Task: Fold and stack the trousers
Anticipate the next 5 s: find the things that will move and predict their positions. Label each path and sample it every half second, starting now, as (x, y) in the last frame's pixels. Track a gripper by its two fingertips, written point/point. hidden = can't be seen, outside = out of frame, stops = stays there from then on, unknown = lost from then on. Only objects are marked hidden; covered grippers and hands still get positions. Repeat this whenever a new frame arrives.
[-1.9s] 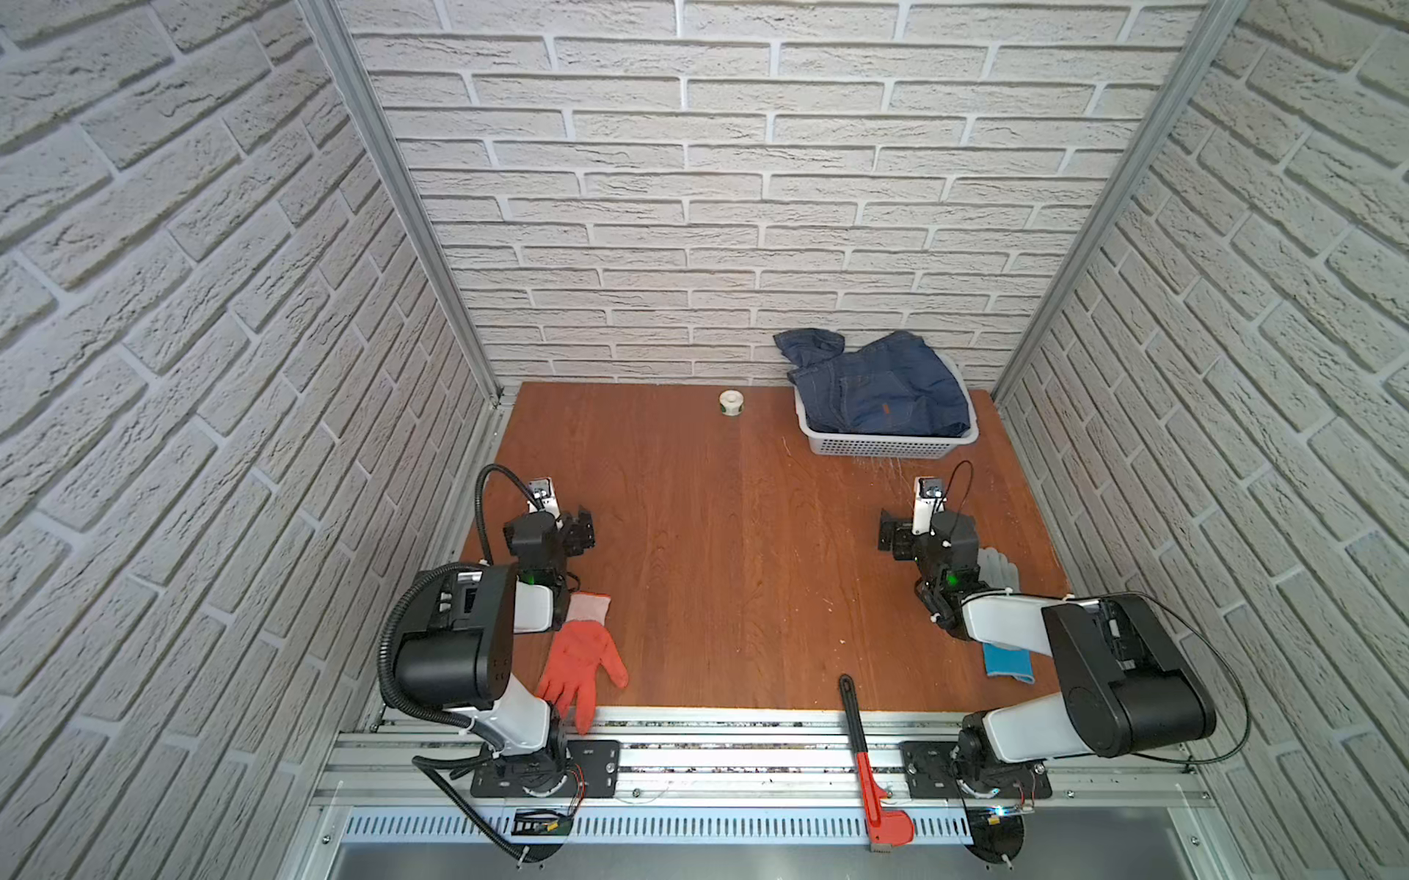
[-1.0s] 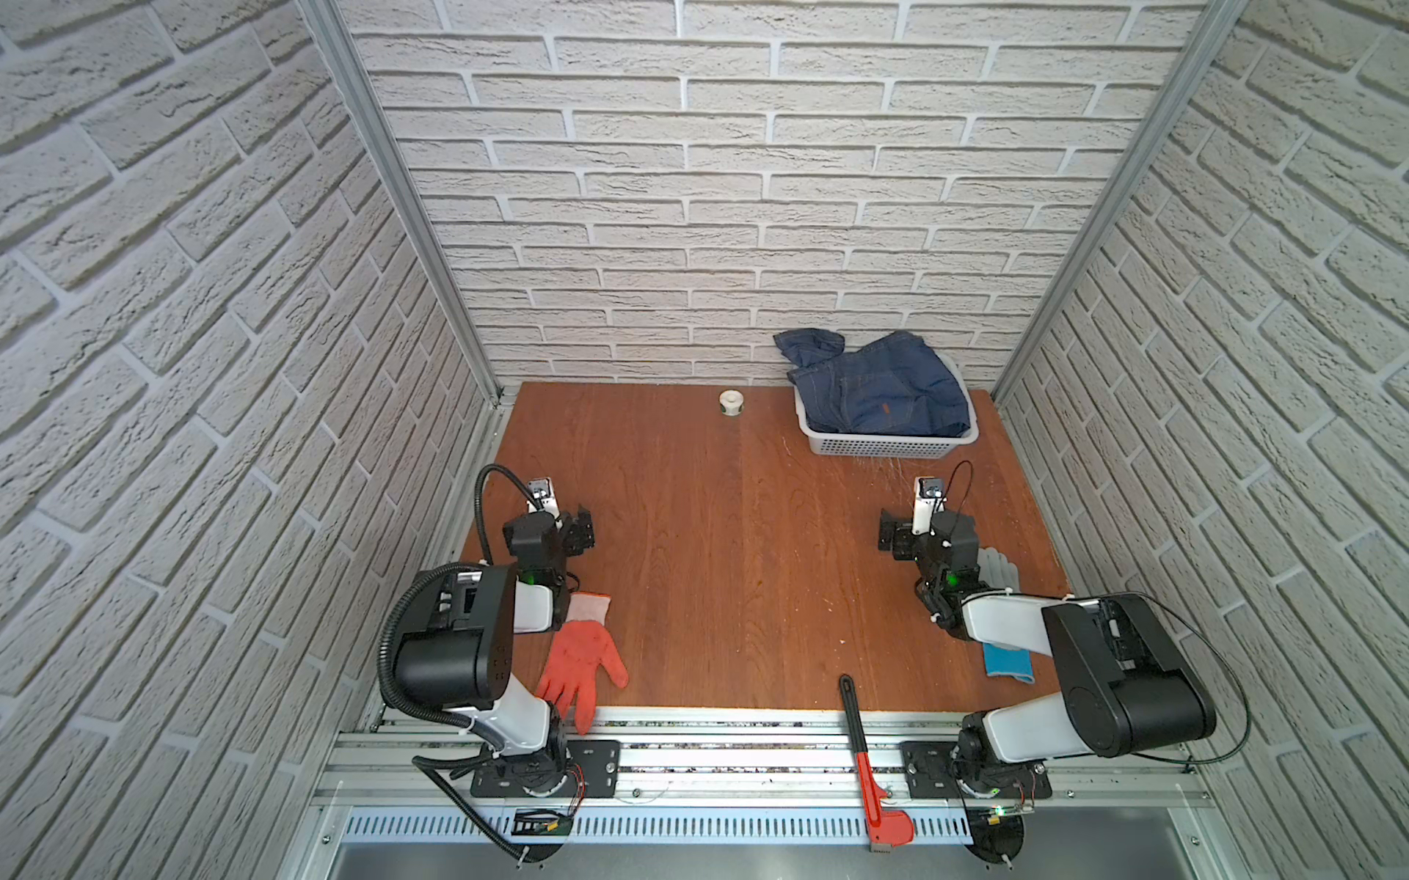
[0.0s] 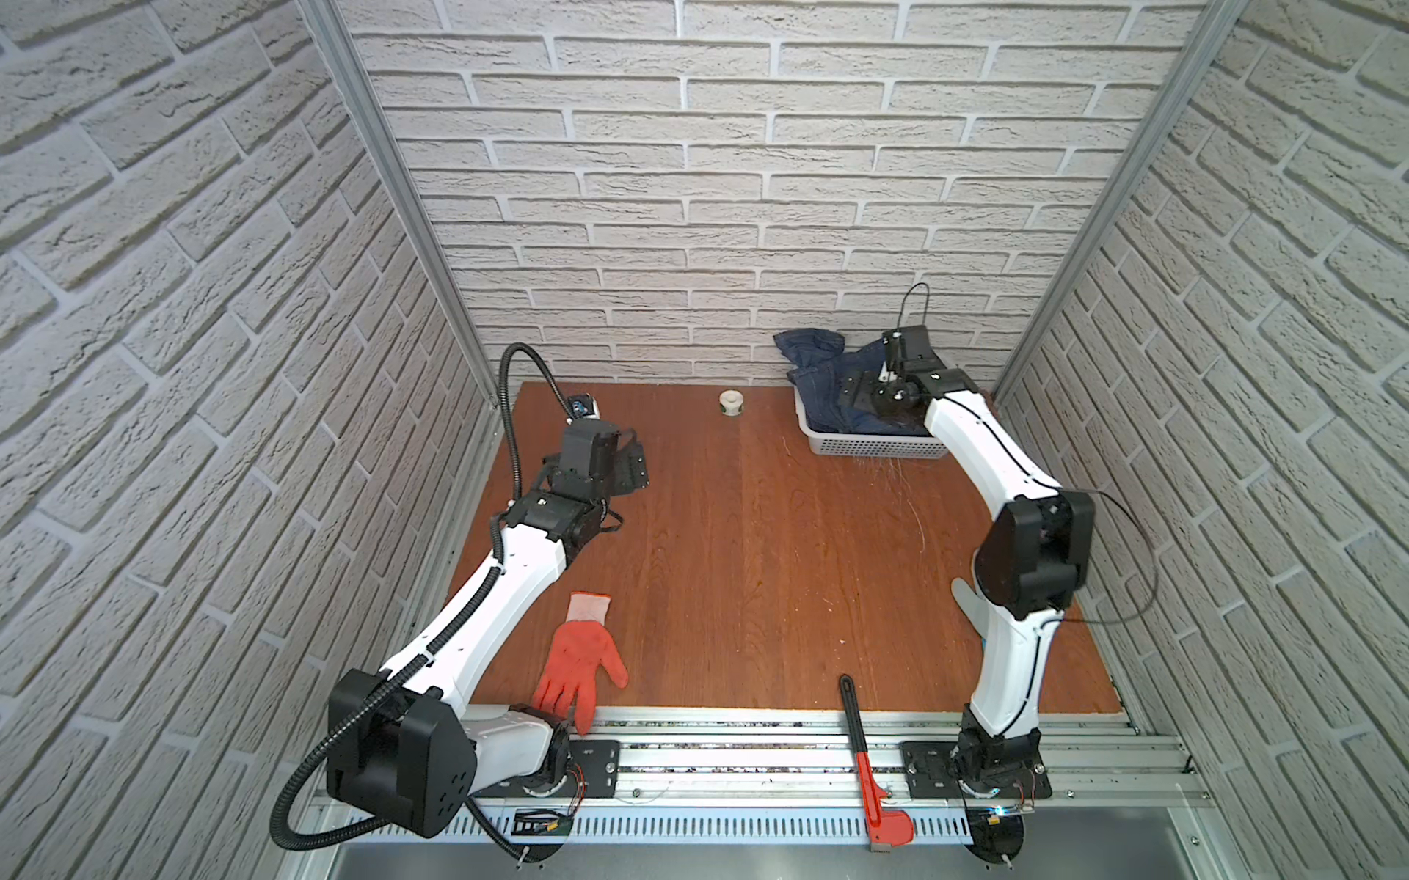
blue denim jeans: (878, 387) (878, 387) (878, 387) (878, 387) (878, 385) (871, 366) (869, 290) (890, 238) (900, 297) (857, 414) (817, 504)
robot's left gripper: (578, 462)/(632, 447) (616, 488)/(667, 473) (625, 499)/(676, 485) (629, 498)/(679, 484) (630, 498)/(680, 485) (630, 499)/(681, 486) (637, 508)/(687, 496) (663, 513)/(712, 509) (695, 499)/(744, 502) (654, 502)/(706, 503) (638, 517)/(693, 517)
robot's right gripper: (843, 393)/(888, 411) (793, 386)/(832, 405) (790, 378)/(822, 399) (798, 372)/(823, 388) (817, 370)/(828, 378) (846, 327)/(849, 328) (923, 153)/(926, 154) (979, 119)/(980, 117) (1065, 98)/(1063, 96) (854, 335)/(856, 335) (840, 459)/(864, 460)

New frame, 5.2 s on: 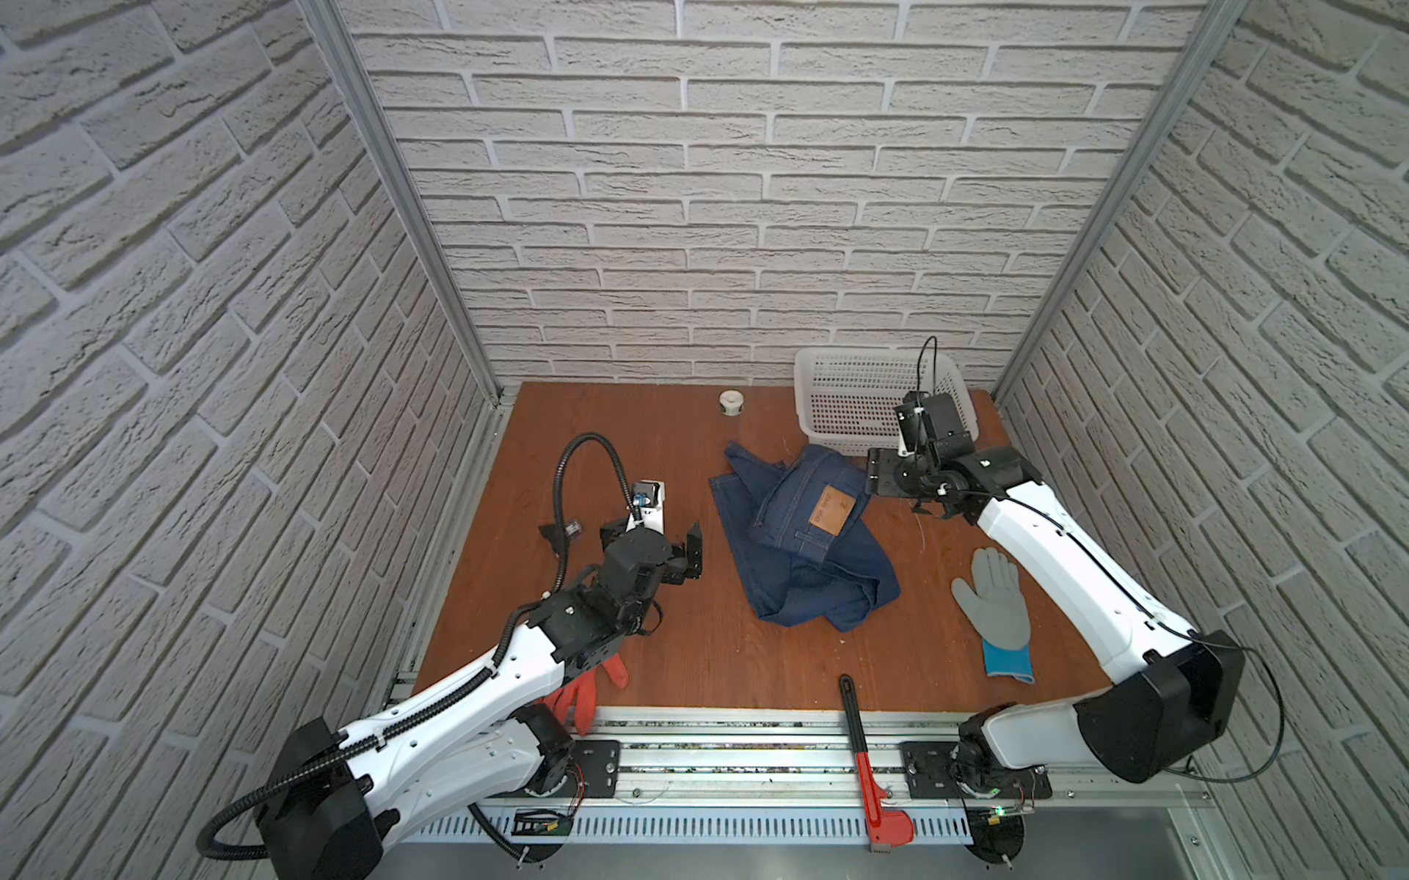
blue denim jeans: (804, 535) (804, 541) (804, 541) (802, 540) (799, 536) (794, 534) (762, 539) (737, 578) (804, 600) stops
robot's left gripper: (641, 521)/(697, 521) (679, 550)/(728, 546) (694, 529)/(735, 513) (715, 482)/(753, 467) (732, 469)/(759, 459) (739, 470)/(740, 469) (660, 499)/(662, 498) (509, 505)/(510, 504) (497, 529)/(499, 527) (508, 519)/(510, 517) (513, 480)/(514, 479)
robot's right gripper: (869, 470)/(913, 473) (864, 495)/(905, 497) (812, 548)/(852, 535) (789, 567)/(827, 544) (777, 585)/(814, 559) (799, 564)/(806, 560) (844, 530)/(847, 529) (928, 511)/(930, 511) (973, 512)/(976, 512) stops

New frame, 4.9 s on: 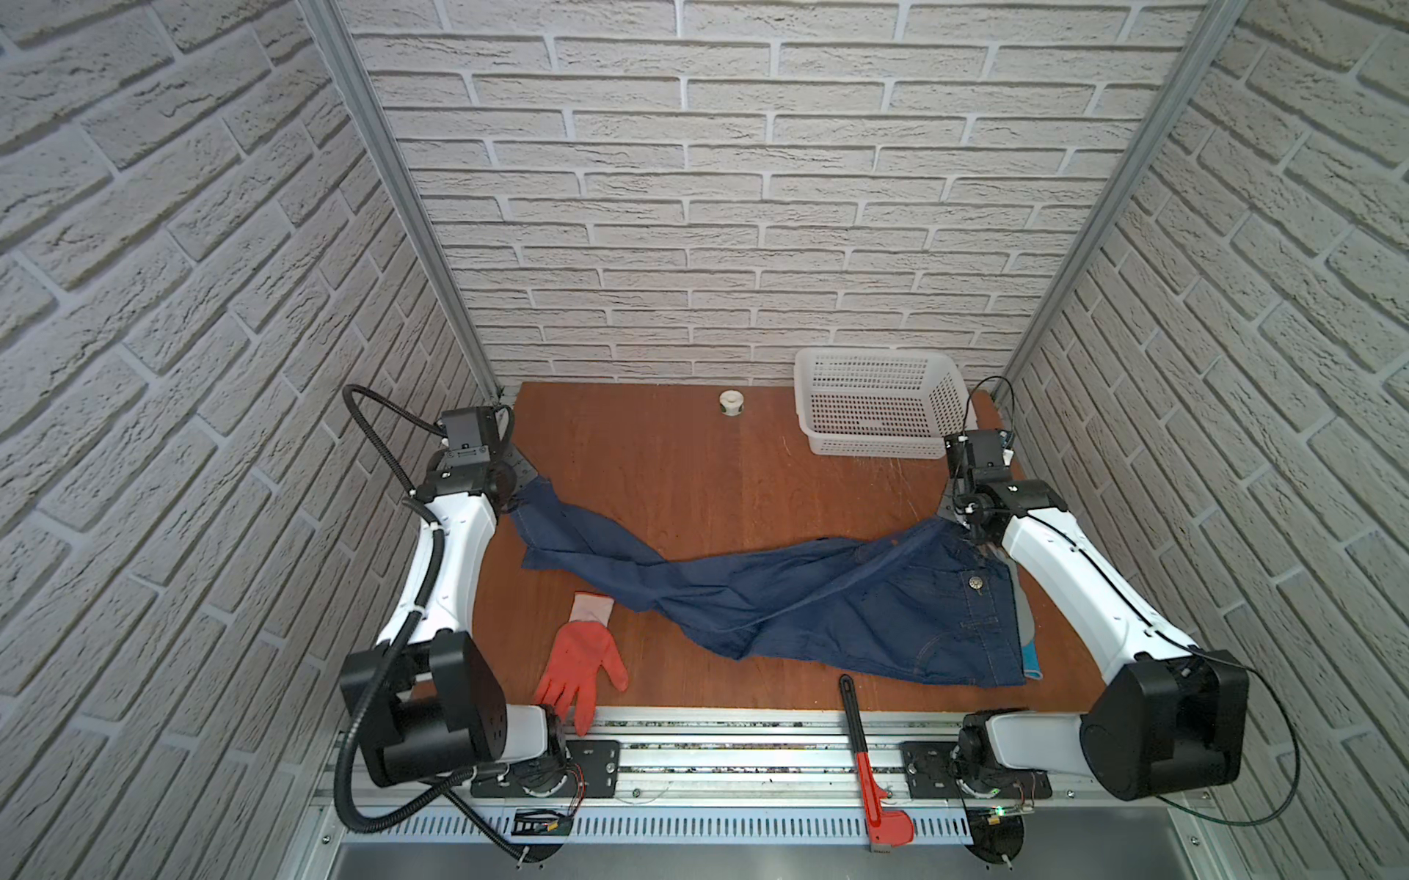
robot's left gripper: (509, 474)/(510, 473) (501, 430)/(502, 429) (510, 447)/(530, 425) (531, 488)/(552, 467) (559, 519)/(577, 495) (565, 504)/(575, 489) (560, 503)/(576, 478) (567, 487)/(567, 486) (498, 463)/(498, 463) (514, 500)/(514, 500) (547, 466)/(547, 466)
robot's right gripper: (978, 505)/(980, 505) (991, 510)/(993, 511) (980, 508)/(982, 509) (978, 499)/(980, 500) (975, 499)/(976, 500) (976, 500)/(977, 501) (977, 501)/(979, 502) (977, 502)/(980, 503) (1009, 501)/(1011, 503) (1002, 504)/(1003, 505) (977, 493)/(979, 494)

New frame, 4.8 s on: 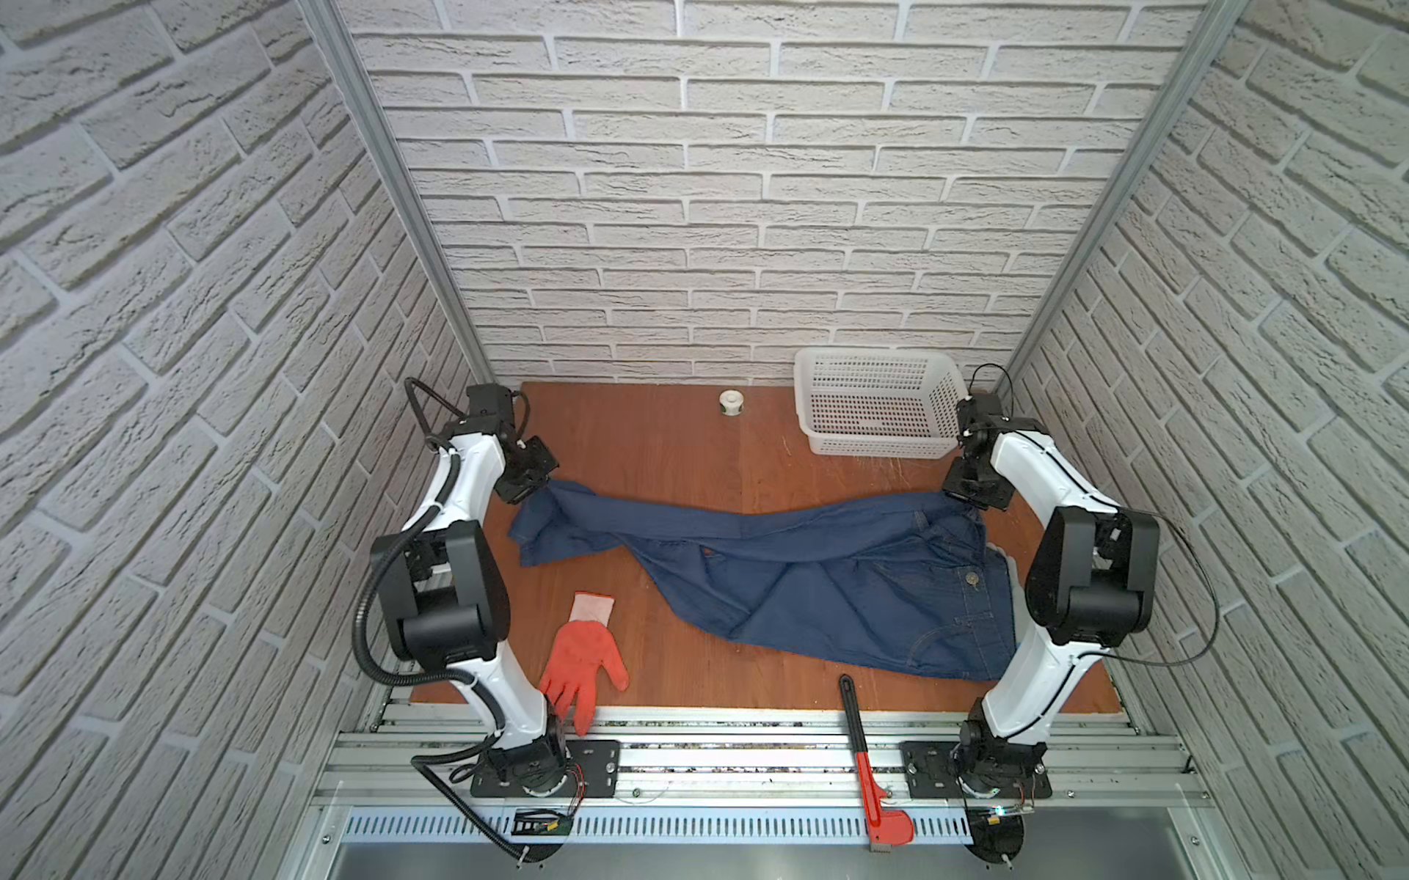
robot's left gripper: (544, 480)/(544, 480) (541, 455)/(553, 445) (510, 483)/(536, 460) (517, 537)/(535, 511) (528, 521)/(537, 506) (524, 503)/(535, 488) (538, 494)/(538, 494) (504, 454)/(504, 453) (494, 439)/(494, 439) (498, 428)/(498, 427) (515, 401)/(515, 401)
robot's right gripper: (977, 504)/(979, 504) (975, 490)/(977, 491) (962, 481)/(989, 489) (895, 512)/(920, 517) (877, 513)/(901, 517) (876, 513)/(900, 517) (877, 513)/(901, 517) (878, 513)/(901, 517) (898, 503)/(920, 508) (924, 510)/(924, 510) (932, 506)/(933, 506)

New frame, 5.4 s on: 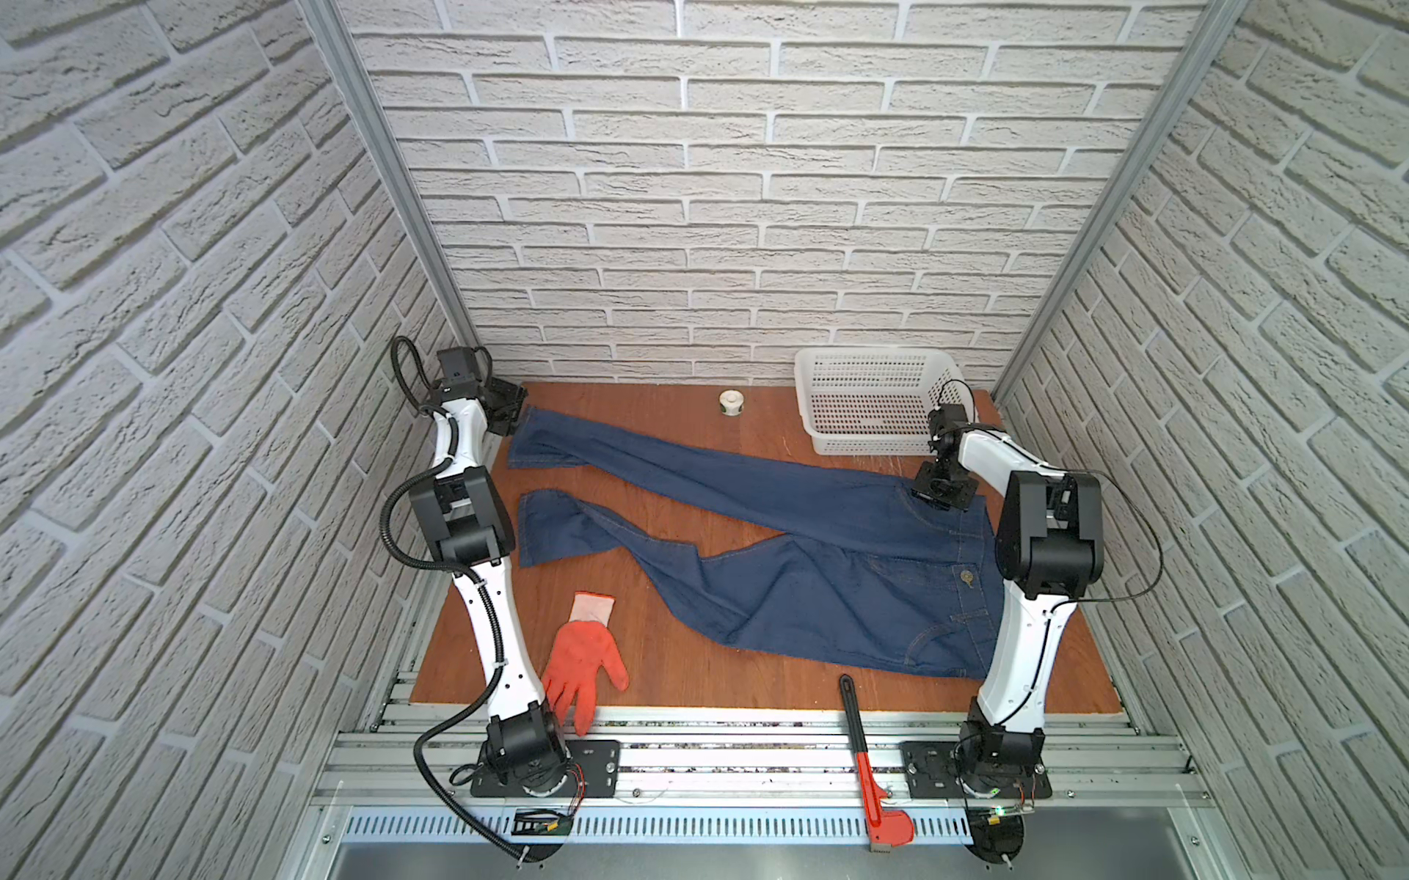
robot's left gripper: (516, 416)/(520, 393) (506, 421)/(518, 392) (514, 464)/(526, 442) (510, 462)/(525, 442) (518, 458)/(518, 458) (509, 442)/(509, 441) (491, 427)/(492, 426) (488, 454)/(501, 434) (484, 473)/(508, 443) (534, 589)/(554, 555) (545, 570)/(555, 549)
robot's right gripper: (937, 507)/(938, 507) (931, 498)/(940, 502) (910, 509)/(918, 512) (905, 502)/(913, 505) (906, 504)/(913, 506) (910, 509)/(918, 511) (937, 503)/(941, 504) (939, 501)/(946, 505) (931, 496)/(950, 504) (883, 555)/(902, 561) (880, 551)/(899, 556)

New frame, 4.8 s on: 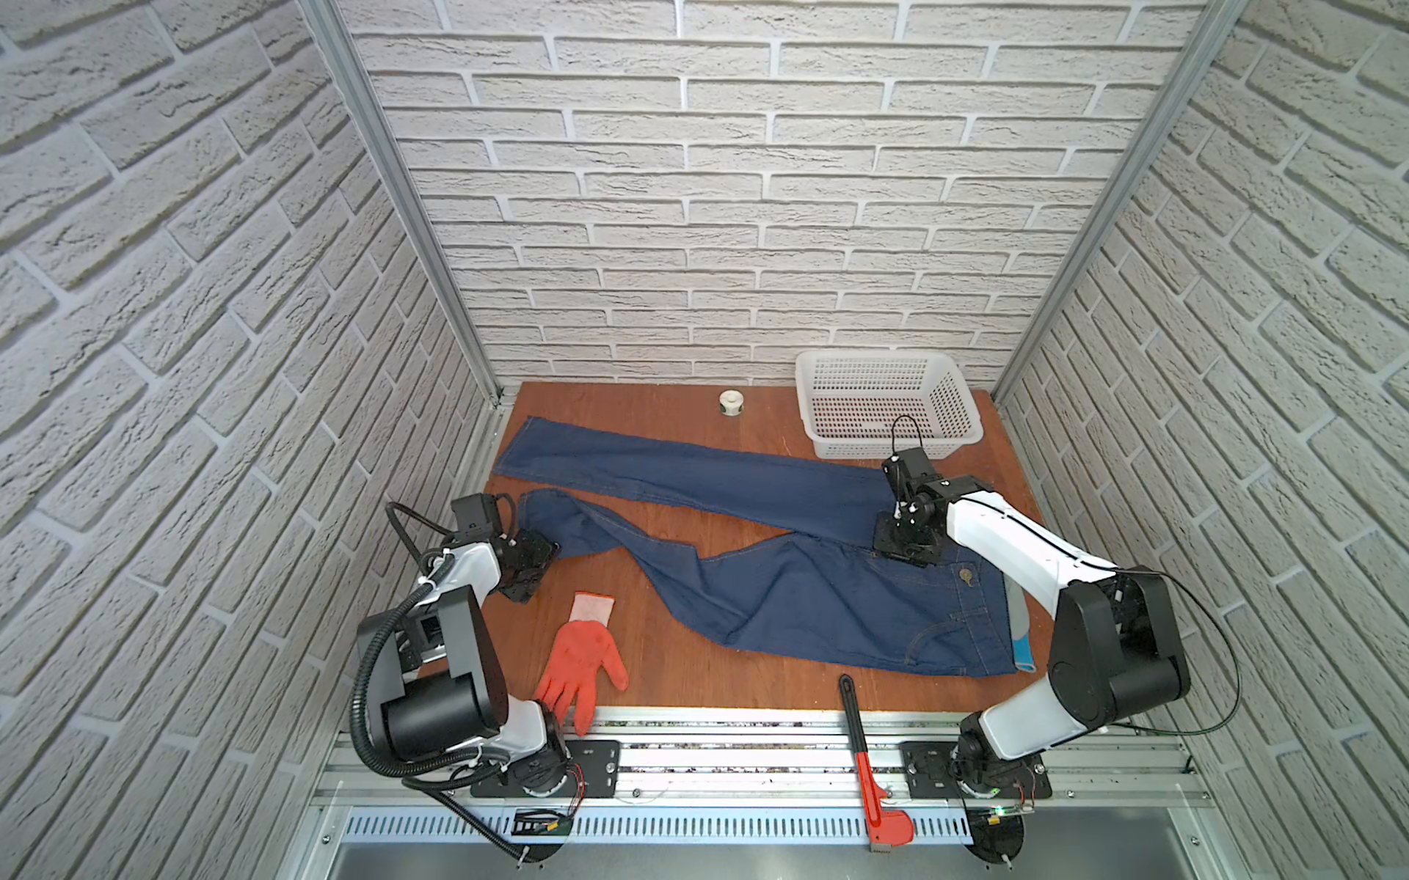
robot's left gripper: (539, 578)/(555, 547) (547, 554)/(549, 548) (532, 540)/(532, 540) (468, 523)/(468, 523) (463, 580)/(474, 555) (464, 557)/(484, 519) (496, 542)/(518, 508) (497, 537)/(519, 504) (497, 537)/(519, 503) (467, 559)/(490, 514) (478, 570)/(498, 525)
robot's right gripper: (880, 552)/(899, 557) (880, 551)/(899, 556) (883, 562)/(901, 566) (904, 565)/(919, 568) (917, 559)/(932, 564) (955, 506)/(977, 518) (959, 511)/(980, 525) (964, 504)/(981, 515) (962, 484)/(978, 495) (996, 459)/(1021, 480) (979, 494)/(1000, 508)

